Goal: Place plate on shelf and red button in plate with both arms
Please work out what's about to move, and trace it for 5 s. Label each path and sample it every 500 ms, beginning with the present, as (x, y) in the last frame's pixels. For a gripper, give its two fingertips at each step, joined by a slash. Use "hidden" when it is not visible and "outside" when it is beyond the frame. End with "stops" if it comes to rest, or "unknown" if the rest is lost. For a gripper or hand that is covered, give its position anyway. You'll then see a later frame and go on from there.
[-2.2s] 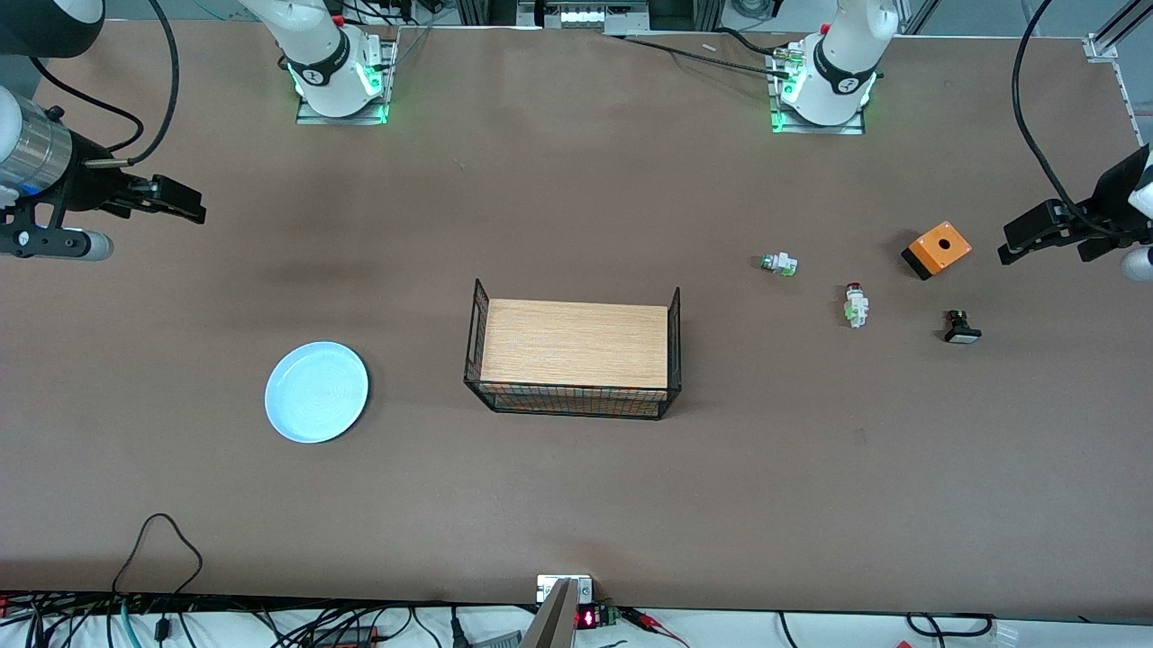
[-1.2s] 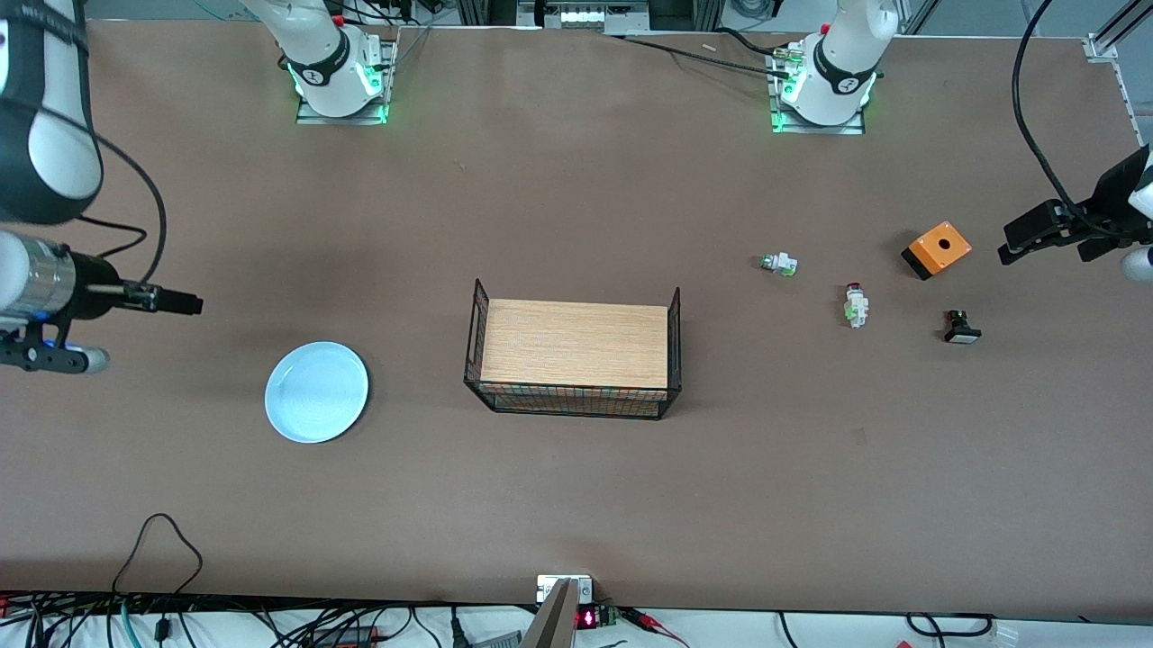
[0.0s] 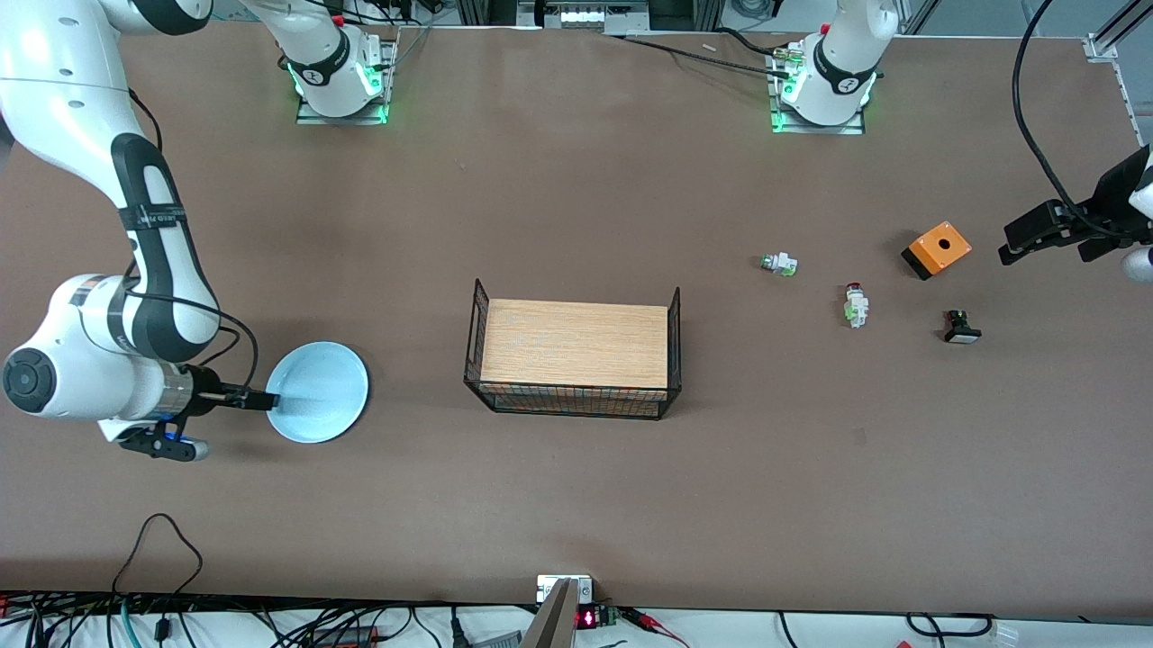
light blue plate: (317, 392) (319, 392) (321, 392) (325, 397) (322, 394) (314, 361) (328, 311) (364, 281) (447, 293) (530, 305) (576, 314)
robot's left gripper: (1004, 258)/(1078, 256) (1008, 263)/(1083, 260) (1014, 264)/(1089, 260) (998, 263)/(1068, 262) (1001, 263)/(1071, 262) (1001, 264)/(1071, 262) (1002, 264)/(1072, 262) (1003, 264)/(1073, 262) (1004, 265)/(1074, 262) (945, 297)/(1009, 297) (884, 337)/(938, 337)
robot's right gripper: (228, 390)/(272, 400) (259, 400)/(299, 409) (268, 401)/(300, 406) (283, 393)/(289, 394) (282, 382)/(284, 382) (246, 355)/(248, 355) (231, 293)/(233, 293) (313, 241)/(314, 242) (392, 228)/(393, 229) (478, 267)/(479, 268) (532, 289)/(534, 290)

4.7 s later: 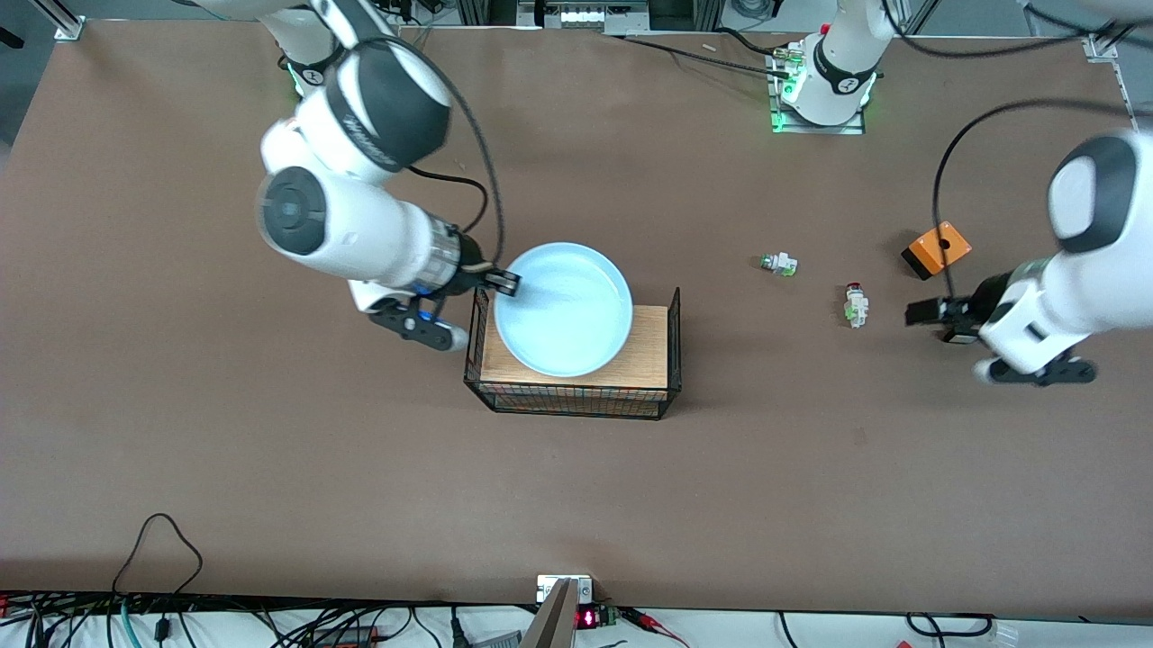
light blue plate: (564, 310) (584, 317) (592, 323) (594, 328) (596, 334) stops
red button with white body: (856, 306) (856, 306) (856, 306) (856, 306) (856, 306) (857, 309) (853, 301) (849, 292) (818, 278) hidden hidden
robot's left gripper: (910, 319)/(969, 318) (868, 345)/(919, 346) (837, 318)/(883, 319) (834, 303)/(880, 305) (832, 301)/(873, 302) (845, 305)/(861, 306) (866, 296)/(883, 297) (894, 286)/(915, 290) (808, 269)/(830, 275) (690, 257)/(712, 262) (616, 275)/(637, 278)
robot's right gripper: (505, 283)/(506, 284) (536, 290)/(538, 290) (542, 292)/(543, 293) (541, 305)/(542, 306) (546, 312)/(547, 312) (541, 313)/(551, 317) (547, 311)/(570, 320) (528, 302)/(577, 319) (400, 290)/(457, 303) (280, 291)/(344, 294) (219, 253)/(289, 258)

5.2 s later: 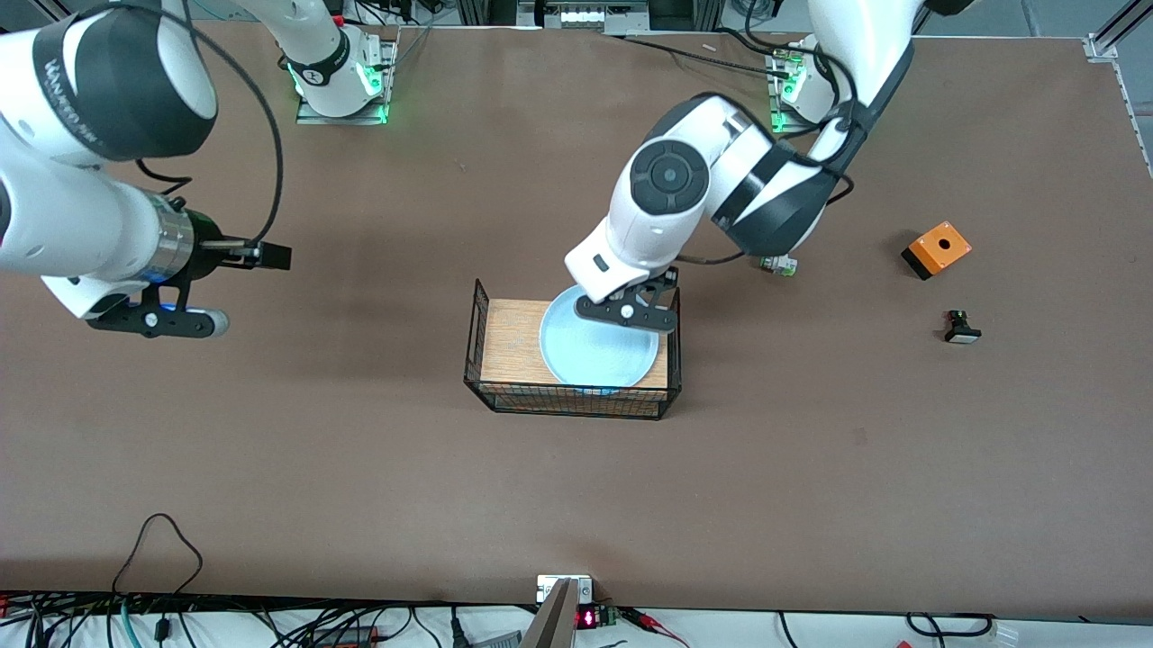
robot's left gripper: (607, 287)/(627, 291) (603, 316)/(623, 319) (593, 320)/(616, 324) (574, 327)/(631, 339) (711, 311)/(783, 309) (894, 333)/(964, 316) (986, 321)/(1058, 313) (976, 302)/(1045, 298) (982, 284)/(1051, 280) (988, 276)/(1057, 272) (996, 272)/(1066, 268)
robot's right gripper: (213, 254)/(281, 261) (227, 256)/(296, 259) (202, 263)/(271, 258) (169, 247)/(236, 244) (159, 235)/(226, 231) (166, 222)/(229, 218) (165, 221)/(229, 217) (151, 224)/(218, 222) (146, 229)/(213, 227) stops

